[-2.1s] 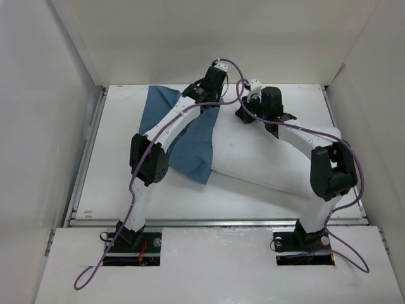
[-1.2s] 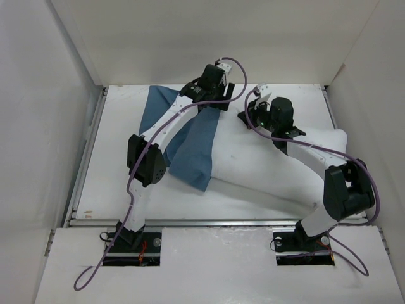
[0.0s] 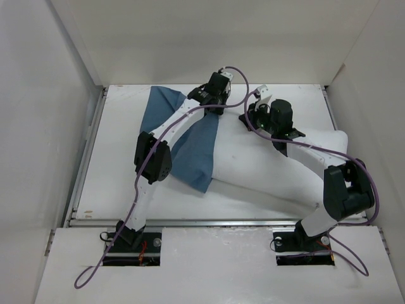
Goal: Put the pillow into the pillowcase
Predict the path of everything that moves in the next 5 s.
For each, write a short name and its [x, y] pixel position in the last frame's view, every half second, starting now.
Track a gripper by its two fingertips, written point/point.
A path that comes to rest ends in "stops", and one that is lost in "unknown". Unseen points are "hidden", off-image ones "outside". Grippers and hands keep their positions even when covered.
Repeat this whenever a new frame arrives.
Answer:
white pillow: [270, 158] [266, 158] [264, 159] [261, 158] [259, 156] [257, 155] [220, 174] [185, 192] [185, 192] [187, 189] [190, 182]
blue pillowcase: [180, 135] [177, 135] [175, 133] [173, 132] [171, 129] [174, 125] [190, 114] [204, 107] [202, 109] [200, 108] [203, 107]
robot's left gripper: [214, 108]/[218, 109] [219, 105]/[220, 105] [243, 95]/[245, 96] [220, 105]/[236, 109] [202, 119]/[217, 121] [207, 120]/[208, 120] [206, 112]/[207, 112] [194, 107]/[213, 109] [207, 129]/[231, 136] [205, 137]/[215, 139] [207, 122]/[208, 122]
robot's right gripper: [239, 116]/[239, 116] [232, 119]/[232, 119] [224, 116]/[224, 116] [228, 115]/[228, 115] [226, 113]/[243, 111] [251, 119]/[268, 124] [201, 156]/[216, 149] [224, 138]/[243, 134] [230, 138]/[244, 135] [230, 135]/[230, 135] [230, 139]/[230, 139]

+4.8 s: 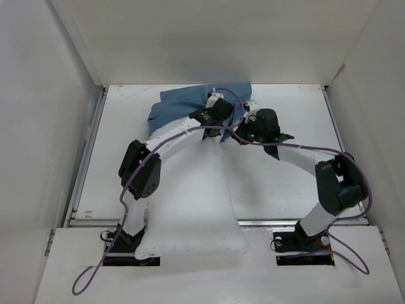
white pillow: [189, 186] [190, 175] [192, 176] [190, 177] [187, 179] [187, 180] [187, 179] [190, 181] [192, 177] [186, 175] [184, 177]
blue pillowcase: [200, 108] [209, 106] [208, 105] [223, 108] [241, 110] [235, 108] [238, 109] [245, 113] [252, 114] [251, 116] [251, 117]
robot's left gripper: [207, 130]/[209, 131] [200, 109]/[202, 109] [206, 114]/[207, 114] [206, 114]/[207, 114] [216, 119]/[218, 120] [208, 127]/[229, 129] [169, 122]/[194, 117] [184, 130]/[202, 129] [198, 126]/[200, 126] [202, 122]/[204, 121] [181, 120]/[205, 117]
robot's right gripper: [231, 136]/[231, 136] [221, 144]/[221, 144] [231, 124]/[244, 121] [226, 114]/[226, 114] [216, 151]/[216, 151] [223, 154]/[236, 147] [225, 134]/[244, 127] [220, 111]/[237, 102] [224, 105]/[224, 105] [205, 143]/[205, 143] [210, 152]/[223, 138]

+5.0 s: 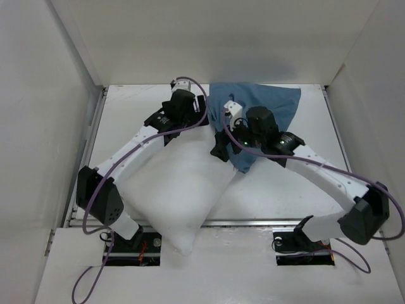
white pillow: [184, 177] [186, 176] [206, 180] [234, 191] [234, 191] [236, 189] [240, 186] [241, 182] [239, 176] [241, 170] [244, 164]
blue pillowcase: [251, 117] [249, 117] [243, 109] [238, 108] [237, 108] [242, 108] [256, 109] [267, 109] [264, 105] [245, 103] [221, 100]
robot's left gripper: [181, 120]/[205, 117] [188, 101]/[211, 98] [199, 120]/[200, 120] [184, 134]/[208, 132] [171, 145]/[194, 142] [199, 136]/[201, 136] [190, 130]/[198, 130] [190, 136]/[207, 139] [208, 154]/[213, 155] [218, 156]/[223, 157] [185, 150]/[209, 151]
robot's right gripper: [210, 152]/[223, 138] [224, 161]/[242, 154] [241, 139]/[262, 142] [246, 124]/[268, 123] [202, 156]/[221, 147] [219, 149]/[219, 149] [235, 137]/[235, 137] [246, 137]/[246, 137] [230, 132]/[230, 132] [204, 129]/[204, 129] [205, 132]/[225, 122]

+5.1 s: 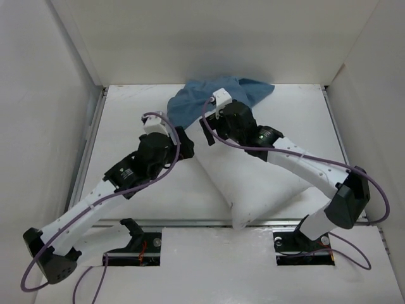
white pillow: [245, 162] [238, 157] [241, 155] [242, 154] [242, 150] [222, 146] [239, 162] [248, 168] [252, 169] [254, 166] [257, 157]
blue pillowcase: [215, 99] [215, 98] [219, 97] [221, 97] [225, 92] [243, 82] [241, 93] [245, 97] [251, 99] [248, 100] [223, 104]
robot's left gripper: [169, 147]/[193, 143] [159, 151]/[181, 145] [165, 145]/[184, 143] [173, 126]/[174, 126] [204, 126]/[205, 126] [203, 127]/[210, 128] [178, 125]/[201, 127] [188, 127]/[209, 129] [207, 122]/[217, 125] [218, 124]/[219, 125] [228, 141]/[229, 142]
robot's right gripper: [204, 132]/[224, 120] [205, 136]/[206, 136] [209, 131]/[210, 131] [210, 131]/[210, 131] [216, 116]/[217, 116] [227, 101]/[227, 101] [234, 120]/[234, 120] [241, 129]/[242, 128] [245, 130]/[246, 130] [248, 127]/[248, 127] [253, 110]/[254, 110]

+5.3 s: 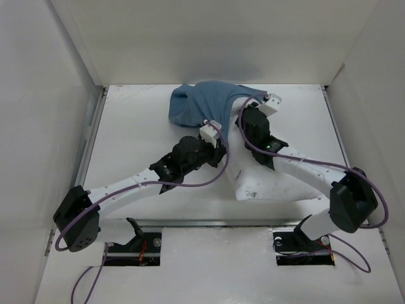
white pillow: [259, 152] [235, 137] [234, 132] [233, 148] [228, 164] [228, 165] [228, 165] [228, 166] [232, 161] [232, 143] [238, 143]
blue pillowcase: [209, 106] [188, 106] [189, 102] [172, 117] [166, 127] [166, 127] [166, 127] [166, 127] [174, 114] [221, 85] [219, 92]
robot's left gripper: [228, 149]/[229, 149] [212, 149]/[213, 150] [213, 152]/[214, 152] [206, 163]/[227, 170] [189, 137]/[214, 141] [161, 133]/[186, 130] [159, 122]/[181, 122] [176, 116]/[177, 117] [194, 107]/[195, 107] [232, 123]/[233, 124] [224, 147]/[225, 147]
robot's right gripper: [242, 109]/[242, 109] [238, 99]/[238, 99] [242, 92]/[242, 92] [209, 109]/[227, 114] [223, 99]/[243, 99] [211, 121]/[227, 111] [209, 133]/[223, 121] [191, 147]/[203, 131] [202, 124]/[202, 124] [224, 101]/[224, 101] [226, 108]/[227, 109]

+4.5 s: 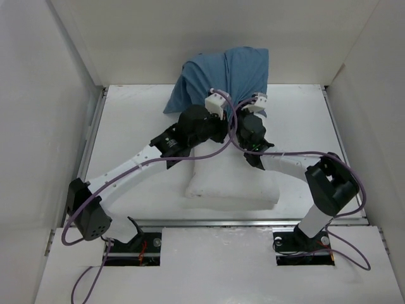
white pillow: [232, 143] [238, 143] [257, 160] [259, 160] [252, 156] [243, 150] [230, 133] [236, 125] [239, 132] [242, 144] [242, 144]
blue pillowcase: [223, 84] [219, 93] [205, 118] [203, 120] [199, 118] [201, 104] [206, 83] [217, 82] [205, 92] [201, 114] [201, 115]
robot's left gripper: [232, 127]/[233, 127] [223, 147]/[225, 147] [228, 134]/[229, 134] [225, 122]/[226, 122] [221, 120]/[223, 120] [239, 116]/[241, 117] [241, 136]/[243, 137] [240, 142]/[241, 142] [237, 142]/[238, 142] [215, 141]/[238, 146] [174, 149]/[197, 145]
robot's right gripper: [226, 101]/[226, 101] [225, 108]/[228, 110] [236, 108]/[254, 107] [240, 142]/[255, 127] [226, 131]/[226, 131] [234, 123]/[234, 123] [240, 102]/[240, 102] [243, 100]/[244, 100] [233, 104]/[247, 107] [233, 107]/[254, 109] [237, 139]/[258, 131]

